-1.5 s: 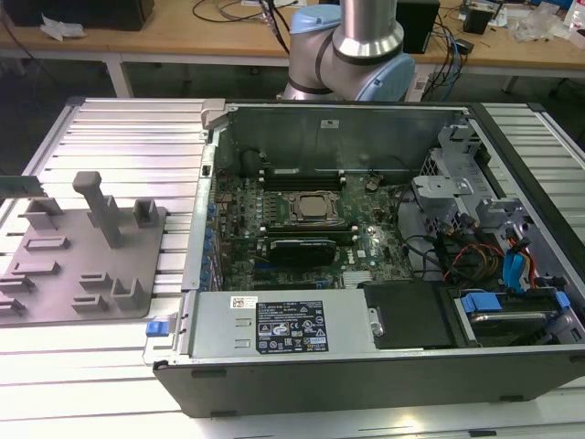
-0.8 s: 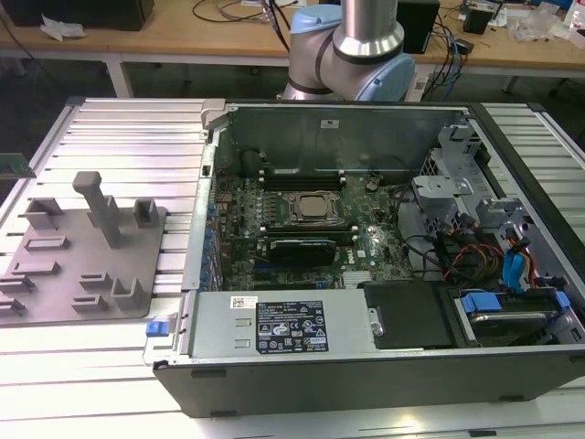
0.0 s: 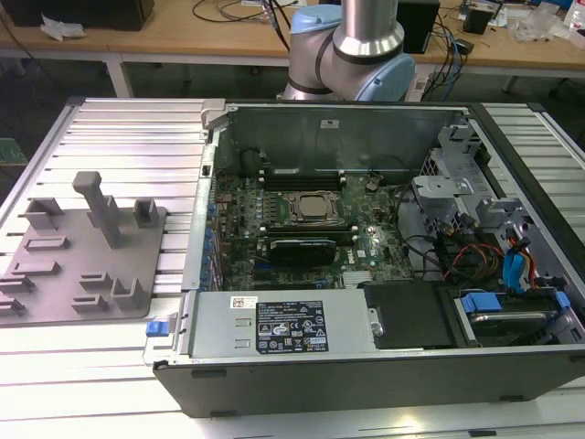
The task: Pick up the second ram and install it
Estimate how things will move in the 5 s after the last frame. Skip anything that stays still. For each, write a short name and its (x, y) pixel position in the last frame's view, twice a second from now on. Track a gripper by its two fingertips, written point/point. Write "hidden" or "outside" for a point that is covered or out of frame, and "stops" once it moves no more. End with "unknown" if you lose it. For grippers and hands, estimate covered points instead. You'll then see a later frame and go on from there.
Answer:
green RAM stick: (0, 152) (0, 152) (0, 152) (12, 152) (48, 152) (86, 152) (124, 152) (162, 152) (199, 152) (231, 152) (262, 153)
gripper: outside outside outside (11, 170)/(11, 170) (47, 169)/(47, 169) (83, 168)/(83, 168) (118, 167)/(118, 167) (153, 167)/(153, 167) (186, 166)/(186, 166) (216, 165)/(216, 165) (251, 165)/(251, 165)

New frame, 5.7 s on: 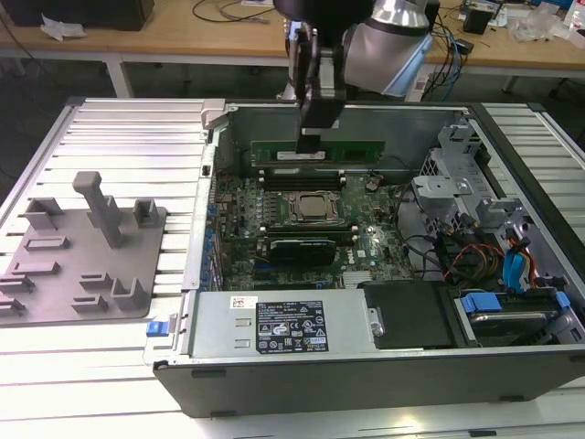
green RAM stick: (317, 153) (322, 146) (325, 144) (323, 146) (322, 148) (320, 150) (319, 152) (318, 153) (318, 154) (317, 154) (316, 158)

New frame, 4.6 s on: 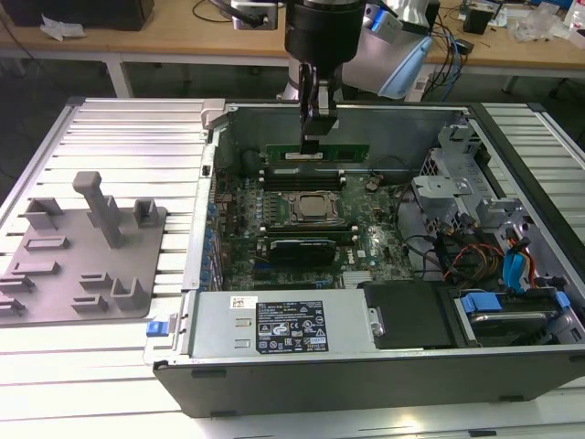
green RAM stick: (317, 155) (316, 160) (314, 166) (311, 175) (309, 183) (310, 188) (311, 194) (310, 201) (310, 208) (309, 215) (309, 218)
gripper: (306, 163)/(306, 163) (305, 166)/(305, 166) (304, 173)/(304, 173) (303, 181)/(303, 181) (299, 189)/(299, 189) (299, 195)/(299, 195) (301, 200)/(301, 200) (301, 209)/(301, 209) (300, 215)/(300, 215) (300, 221)/(300, 221) (299, 225)/(299, 225)

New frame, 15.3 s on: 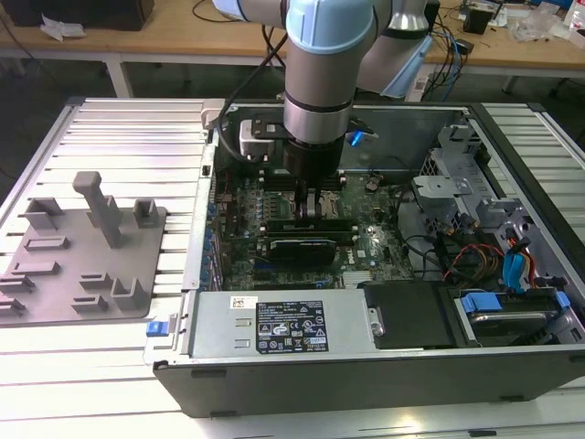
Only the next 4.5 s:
gripper: (300, 233)/(300, 233) (300, 235)/(300, 235) (300, 236)/(300, 236) (300, 236)/(300, 236) (300, 229)/(301, 233) (302, 217)/(302, 221) (304, 217)/(304, 221) (313, 216)/(313, 220) stops

